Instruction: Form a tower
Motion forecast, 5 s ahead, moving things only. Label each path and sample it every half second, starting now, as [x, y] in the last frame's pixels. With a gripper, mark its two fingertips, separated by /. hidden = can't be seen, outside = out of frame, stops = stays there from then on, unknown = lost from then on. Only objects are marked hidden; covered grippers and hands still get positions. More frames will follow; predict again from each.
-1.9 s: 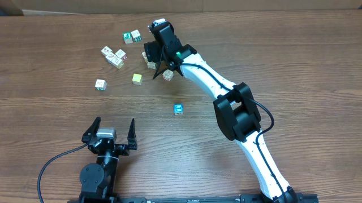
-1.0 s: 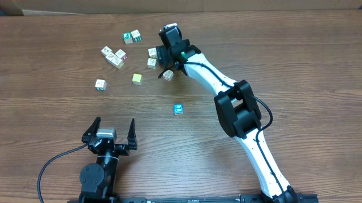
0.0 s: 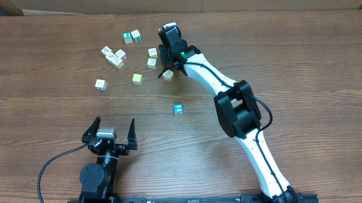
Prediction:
robot's right gripper: [165, 50]/[176, 47] [165, 50]/[173, 48] [164, 45]/[171, 44] [171, 31]/[177, 29] [193, 43]/[200, 42] [193, 70]/[200, 70] [174, 97]/[181, 97] [181, 96]/[187, 96] [191, 94]/[197, 95] [196, 94]/[207, 96] [192, 88]/[215, 93]

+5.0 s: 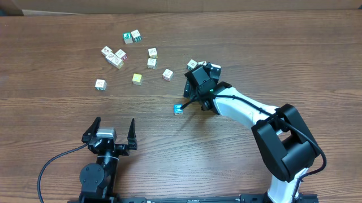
robot's right gripper: [192, 88]/[215, 93] [198, 88]/[208, 90] [197, 91]/[205, 91] [199, 91]/[204, 91] [198, 88]/[203, 89] [176, 97]/[181, 96] [177, 102]/[182, 102] stops

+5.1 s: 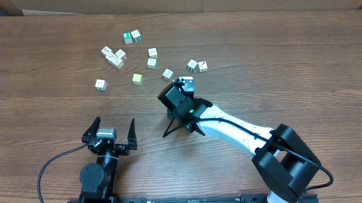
robot's right gripper: [177, 105]/[183, 104] [177, 105]/[184, 104] [176, 104]/[184, 104] [175, 103]/[182, 103] [170, 103]/[186, 103] [173, 107]/[186, 107] [174, 108]/[185, 107] [176, 108]/[184, 108] [176, 108]/[184, 108] [175, 108]/[184, 108] [173, 108]/[185, 108]

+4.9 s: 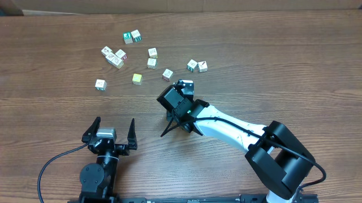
robot's right gripper: [175, 108]/[184, 108] [169, 107]/[188, 108] [157, 83]/[184, 83] [159, 83]/[186, 83] [159, 83]/[186, 83] [159, 83]/[186, 83] [159, 83]/[186, 83] [159, 83]/[186, 83] [158, 82]/[185, 82] [156, 44]/[187, 42] [162, 21]/[191, 21]

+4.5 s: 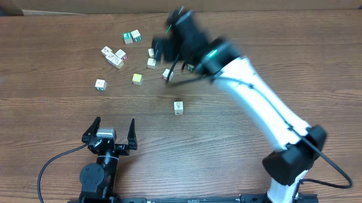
robot's right gripper: [156, 44]/[187, 42] [162, 21]/[191, 21] [149, 44]/[168, 42] [140, 50]/[157, 46] [144, 49]/[159, 46] [148, 55]/[159, 53] [148, 54]/[157, 52] [152, 54]/[157, 52] [165, 54]/[174, 53] [167, 54]/[172, 53] [169, 38]/[175, 37]

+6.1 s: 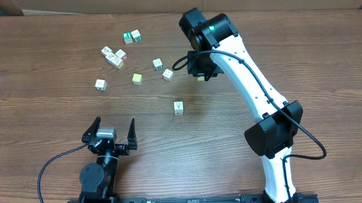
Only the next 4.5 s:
white block with yellow side: [201, 76] [202, 81] [204, 86] [202, 94] [202, 96] [202, 96] [201, 96] [201, 96] [203, 90] hidden
robot's right gripper: [200, 74]/[207, 74] [204, 79]/[211, 78] [203, 82]/[209, 82] [201, 93]/[206, 92] [199, 95]/[210, 94] [200, 95]/[209, 95] [199, 94]/[208, 94] [202, 94]/[206, 94] [202, 88]/[208, 88] [181, 95]/[187, 95]

